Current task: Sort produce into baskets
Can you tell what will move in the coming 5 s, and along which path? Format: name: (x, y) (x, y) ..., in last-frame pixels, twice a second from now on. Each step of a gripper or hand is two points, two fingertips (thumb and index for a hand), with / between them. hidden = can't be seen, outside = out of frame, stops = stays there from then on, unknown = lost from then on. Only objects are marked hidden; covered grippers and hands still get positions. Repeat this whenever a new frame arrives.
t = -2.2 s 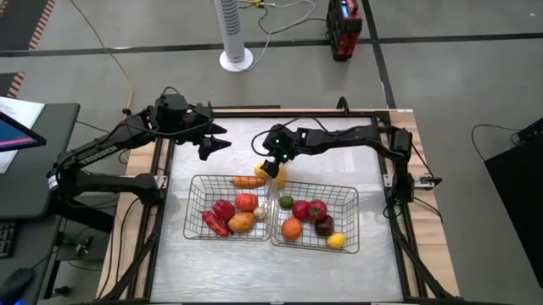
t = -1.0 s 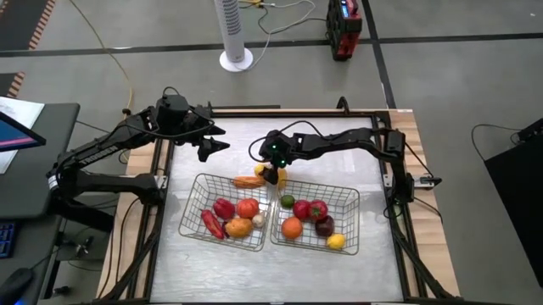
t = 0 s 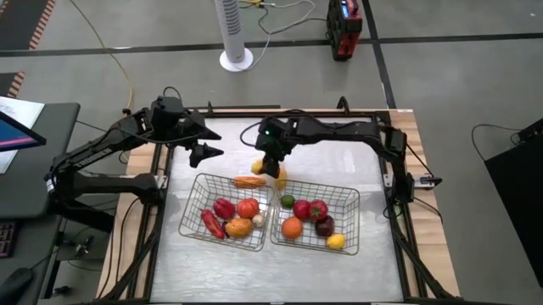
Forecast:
yellow lemon: (259, 168) (261, 189) (261, 204) (260, 206) (261, 206) (262, 205) (263, 204) hidden hidden hidden hidden
robot's left gripper: (221, 139)/(223, 152) (219, 139)/(223, 152) (220, 141)/(224, 153) (241, 190)/(239, 202) (259, 199)/(260, 210) (261, 195)/(259, 208) (264, 197)/(261, 210) (264, 195)/(260, 208) (265, 200)/(259, 214) (267, 201)/(257, 214) (270, 201)/(261, 211)
robot's right gripper: (260, 173)/(263, 164) (257, 198)/(256, 184) (261, 196)/(261, 178) (284, 150)/(291, 135) (324, 123)/(333, 107) (339, 123)/(348, 106) (332, 129)/(340, 112) (327, 134)/(335, 117) (326, 138)/(333, 122) stops

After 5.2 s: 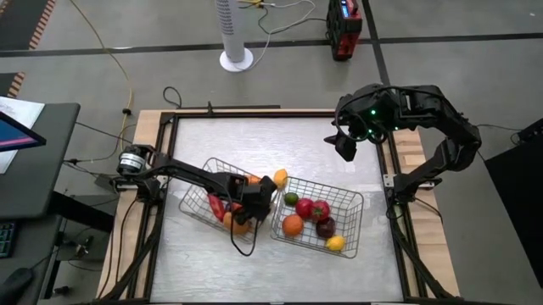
yellow lemon: hidden hidden hidden hidden hidden hidden hidden (258, 205) (292, 198) (306, 222) (308, 228)
robot's left gripper: (268, 202)/(260, 210) (259, 201)/(255, 207) (255, 204)/(253, 209) (251, 197)/(244, 210) (256, 196)/(245, 209) (256, 200)/(247, 209) (255, 200)/(247, 210) (252, 198)/(247, 210) (298, 192)/(300, 205) (292, 179)/(299, 194) (272, 159)/(284, 167)
robot's right gripper: (324, 141)/(332, 124) (325, 141)/(332, 124) (328, 139)/(335, 122) (329, 138)/(336, 122) (328, 136)/(337, 121) (328, 138)/(337, 122) (328, 141)/(337, 125) (329, 144)/(336, 126) (333, 145)/(339, 126) (350, 136)/(357, 117) (346, 134)/(355, 116)

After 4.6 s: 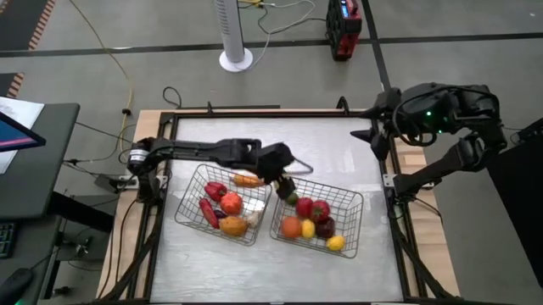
yellow-orange mango: (281, 179) (281, 179) (281, 179) (279, 179) (280, 179) (290, 185) (287, 220) stops
wire basket of vegetables: (223, 204) (223, 204) (223, 204) (223, 204) (223, 204) (223, 204) (223, 204) (223, 204) (221, 211) (220, 218) (218, 225)
robot's left gripper: (286, 173)/(295, 187) (270, 157)/(282, 165) (274, 167)/(287, 172) (273, 177)/(286, 182) (274, 175)/(283, 180) (288, 184)/(293, 193) (285, 192)/(290, 210) (255, 153)/(255, 168) (243, 147)/(245, 158) (234, 142)/(235, 155) (236, 166)/(236, 179)
robot's right gripper: (351, 135)/(358, 117) (345, 134)/(353, 116) (343, 133)/(352, 116) (343, 136)/(352, 118) (343, 138)/(351, 119) (346, 130)/(356, 112) (346, 124)/(357, 109) (343, 122)/(355, 108) (327, 127)/(339, 113) (321, 128)/(333, 113) (322, 127)/(334, 112)

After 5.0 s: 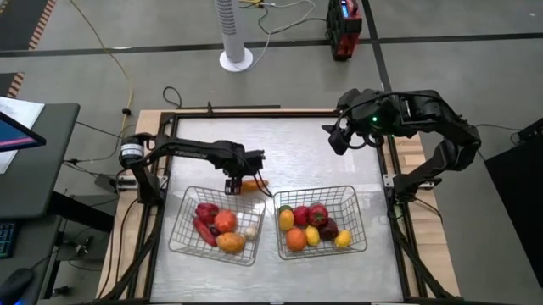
orange carrot: (252, 186) (252, 185) (253, 185) (252, 181) (252, 178) (255, 175) (259, 171) (230, 208) (218, 215) stops
robot's left gripper: (236, 166)/(236, 179) (242, 167)/(243, 180) (249, 173)/(248, 185) (251, 177)/(248, 189) (250, 174)/(249, 180) (251, 174)/(250, 179) (255, 168)/(255, 174) (224, 205)/(223, 211) (218, 199)/(217, 214) (213, 161)/(215, 170) (199, 140)/(201, 144)
robot's right gripper: (322, 127)/(334, 112) (322, 127)/(334, 112) (322, 127)/(334, 112) (322, 127)/(334, 112) (322, 126)/(334, 111) (322, 126)/(334, 111) (326, 127)/(338, 111) (342, 115)/(355, 99) (348, 110)/(362, 96) (357, 111)/(369, 100) (342, 141)/(349, 135)

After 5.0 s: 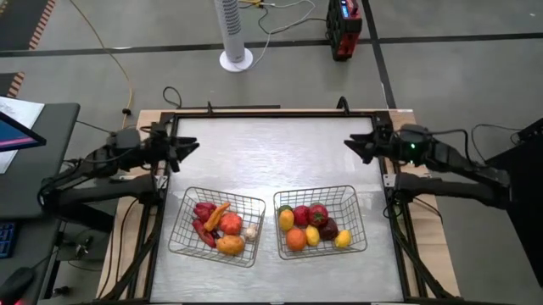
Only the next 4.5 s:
human hand: outside outside outside outside outside outside outside (2, 279)/(16, 258) (1, 284)/(14, 267) (1, 289)/(11, 275)
robot's left gripper: (199, 140)/(201, 144) (192, 140)/(193, 142) (204, 143)/(204, 143) (207, 147)/(207, 147) stops
robot's right gripper: (342, 141)/(349, 135) (361, 142)/(362, 138) (351, 147)/(351, 144) (349, 147)/(347, 143) (341, 153)/(345, 146) stops

